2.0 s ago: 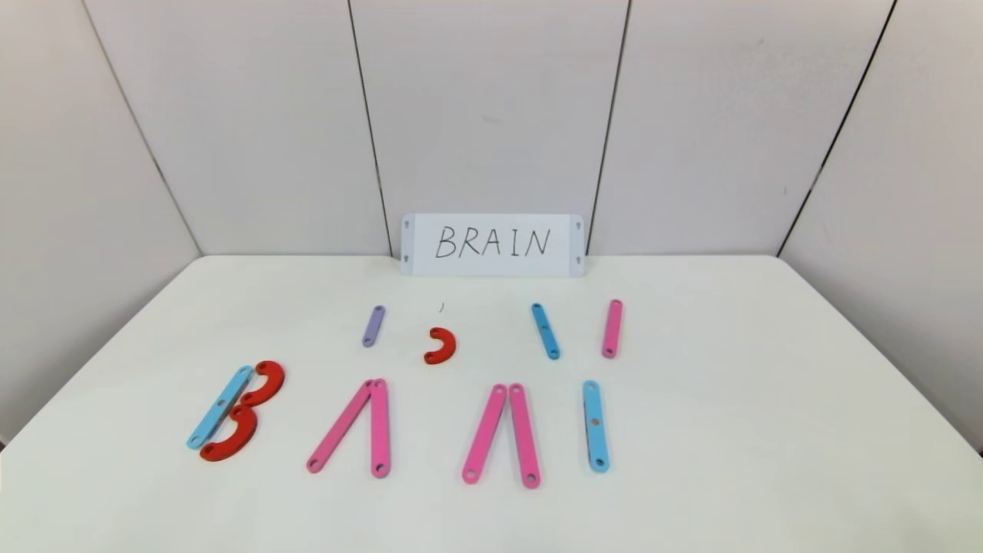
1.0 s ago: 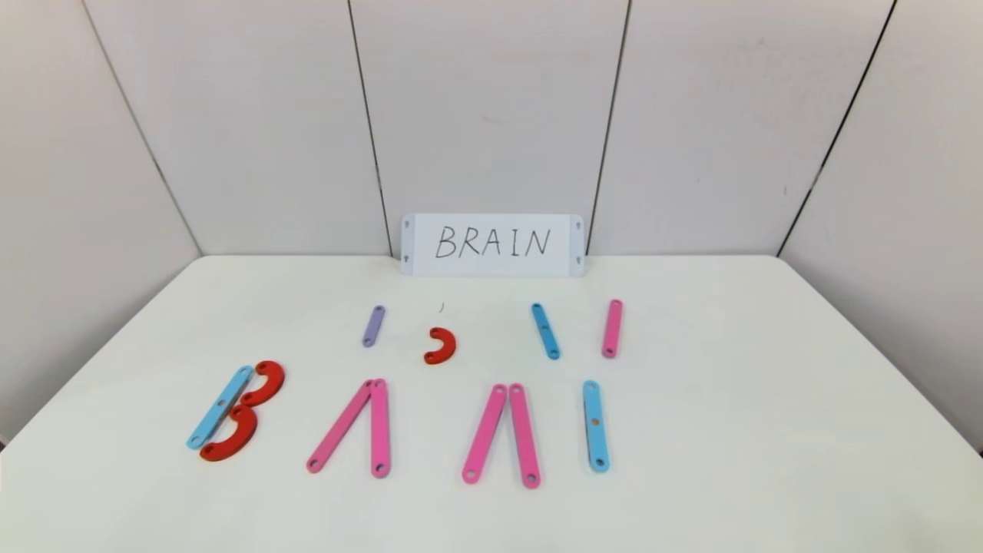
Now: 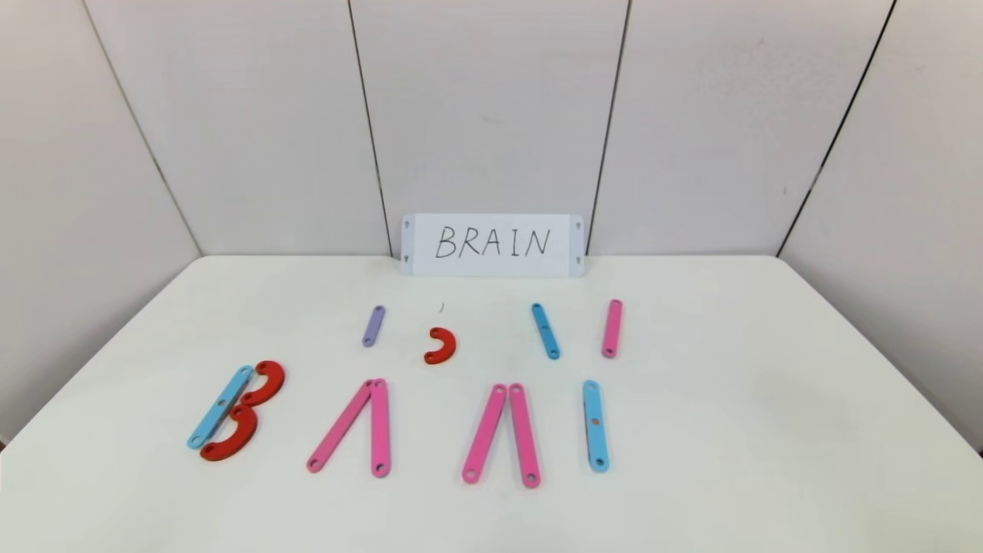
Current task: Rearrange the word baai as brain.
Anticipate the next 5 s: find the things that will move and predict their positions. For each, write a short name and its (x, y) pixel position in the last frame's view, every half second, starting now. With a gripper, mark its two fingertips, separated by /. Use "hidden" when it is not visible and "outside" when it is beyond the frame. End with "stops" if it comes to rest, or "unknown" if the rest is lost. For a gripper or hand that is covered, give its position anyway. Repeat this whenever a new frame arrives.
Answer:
robot's left gripper: outside outside/(5, 105) (110, 176)/(195, 162) (219, 260)/(289, 257) (223, 331)/(296, 336) (227, 360)/(298, 375) (247, 386)/(317, 410) (260, 414)/(327, 444) (284, 415)/(346, 442) (288, 425)/(349, 452) (292, 422)/(353, 449)
robot's right gripper: outside outside outside (840, 230)/(935, 241) (803, 295)/(886, 308) (761, 318)/(835, 322) (728, 341)/(797, 337) (732, 338)/(802, 334) stops

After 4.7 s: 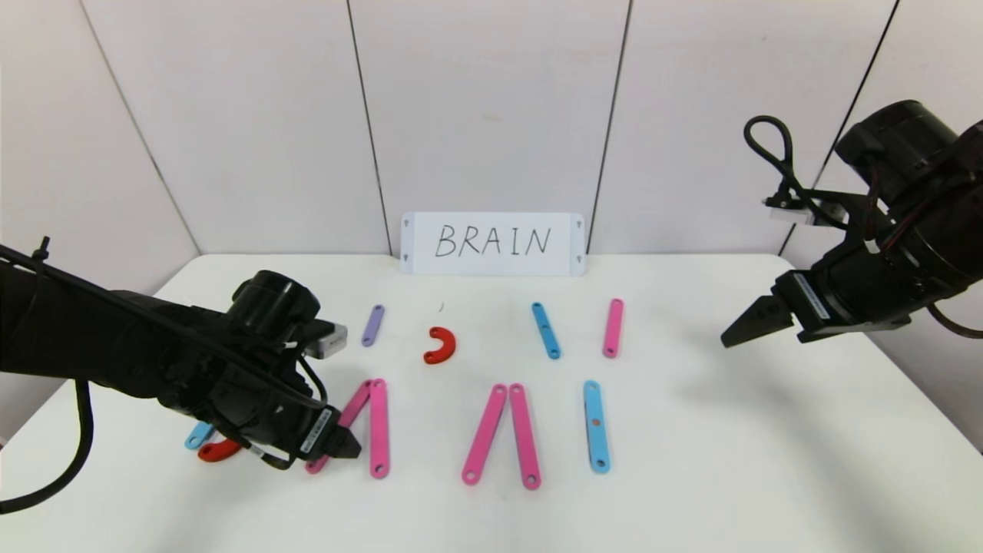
long pink strip: (341, 425) (341, 425) (340, 423) (339, 421) (327, 338) (283, 284) (295, 299) (308, 308) (314, 313) (320, 318) (324, 321)
robot's left gripper: (292, 422)/(352, 449) (295, 420)/(355, 447) (312, 425)/(345, 440) (327, 431)/(335, 434) (320, 344)/(328, 345) (276, 290)/(285, 290) (289, 305)/(297, 305) (303, 314)/(312, 313) (316, 321)/(324, 320) (309, 321)/(331, 320) (292, 314)/(351, 309)

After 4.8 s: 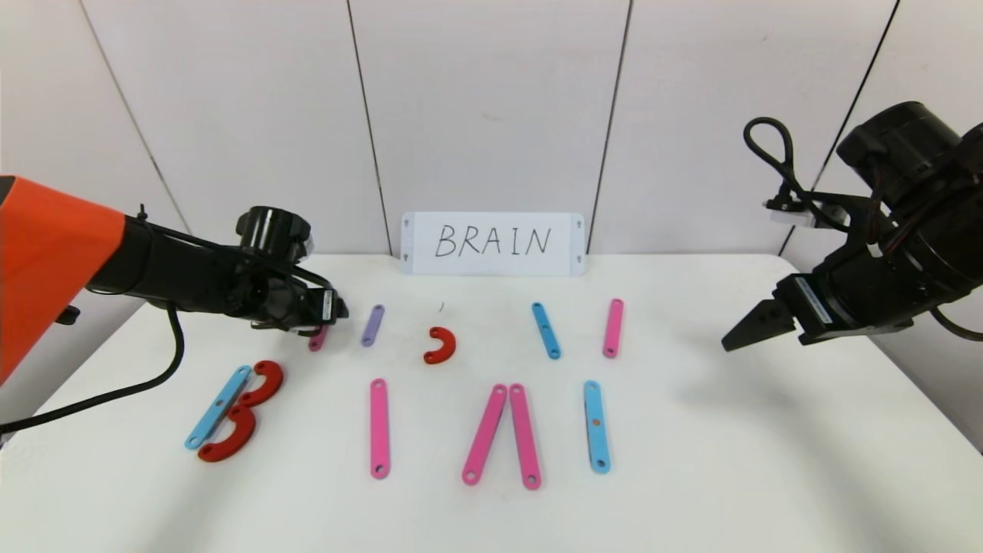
long pink strip: (379, 429) (379, 429) (379, 429) (379, 429) (379, 429) (379, 429) (379, 429) (379, 429) (375, 428) (380, 403) (406, 355)
robot's left gripper: (295, 318)/(343, 315) (299, 332)/(367, 327) (288, 399)/(366, 386) (318, 421)/(396, 414) (320, 431)/(396, 427) (321, 432)/(397, 429) (321, 426)/(396, 423) (334, 429)/(403, 428) (360, 426)/(378, 425) (364, 420)/(375, 420) (394, 352)/(405, 352)

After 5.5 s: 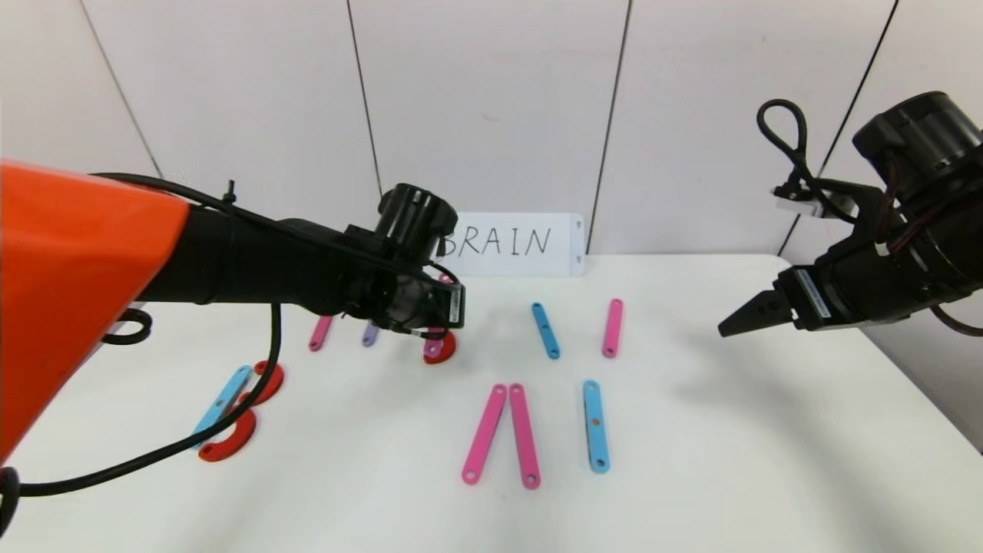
long pink strip: (439, 316) (474, 318) (486, 328) (483, 339) stops
robot's left gripper: (430, 314)/(439, 314) (467, 314)/(476, 315) (481, 323)/(490, 324) (481, 333)/(491, 334) (464, 331)/(510, 338) (430, 290)/(492, 294) (326, 280)/(393, 279) (257, 302)/(326, 295) (273, 309)/(335, 305) (282, 320)/(342, 316) (289, 326)/(347, 323)

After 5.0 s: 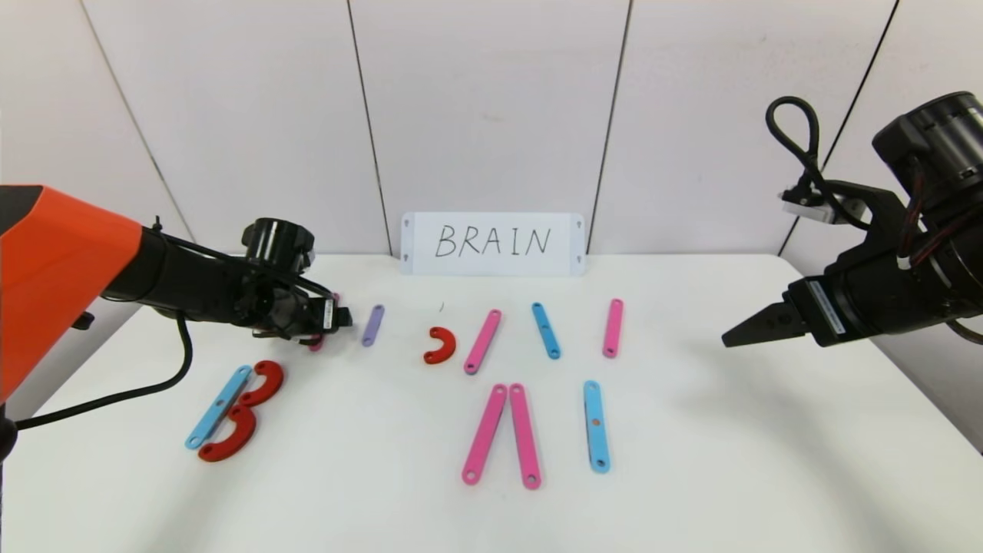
long pink strip: (324, 321) (324, 321) (324, 321) (321, 317) (311, 319) (309, 341) (320, 366) (327, 395) (323, 417) (329, 424) (337, 431)
robot's left gripper: (289, 326)/(347, 323) (295, 327)/(345, 324) (315, 326)/(325, 325) (317, 323)/(325, 323) (308, 313)/(317, 313) (289, 351)/(299, 351) (312, 373)/(322, 373) (319, 399)/(329, 399) (318, 418)/(328, 419) (322, 425)/(332, 426) (328, 433)/(338, 434)

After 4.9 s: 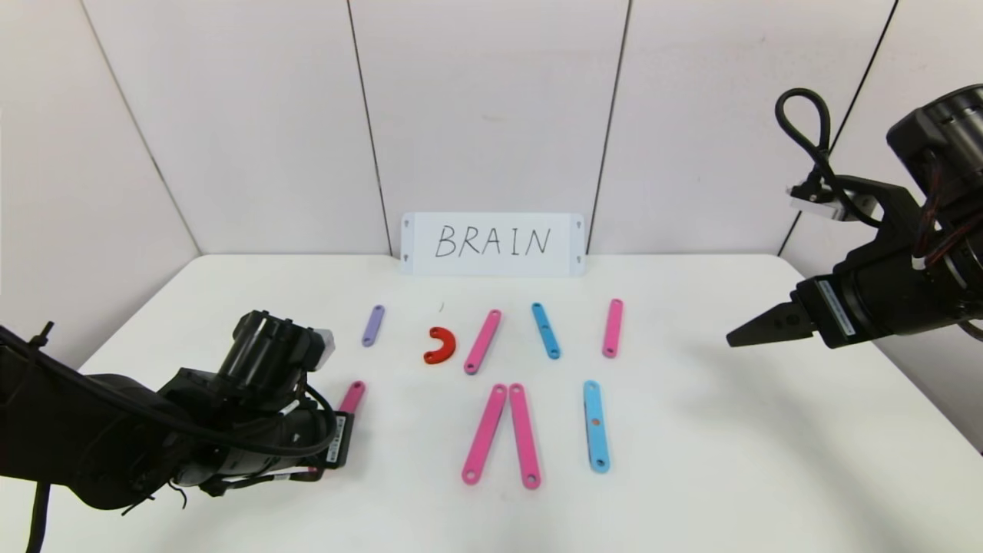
robot's left gripper: (328, 431)/(338, 432) (323, 432)/(343, 435) (313, 400)/(377, 407) (350, 331)/(417, 336) (398, 324)/(458, 332) (404, 339)/(462, 348) (405, 343)/(462, 353) (423, 345)/(480, 356) (408, 338)/(466, 347) stops

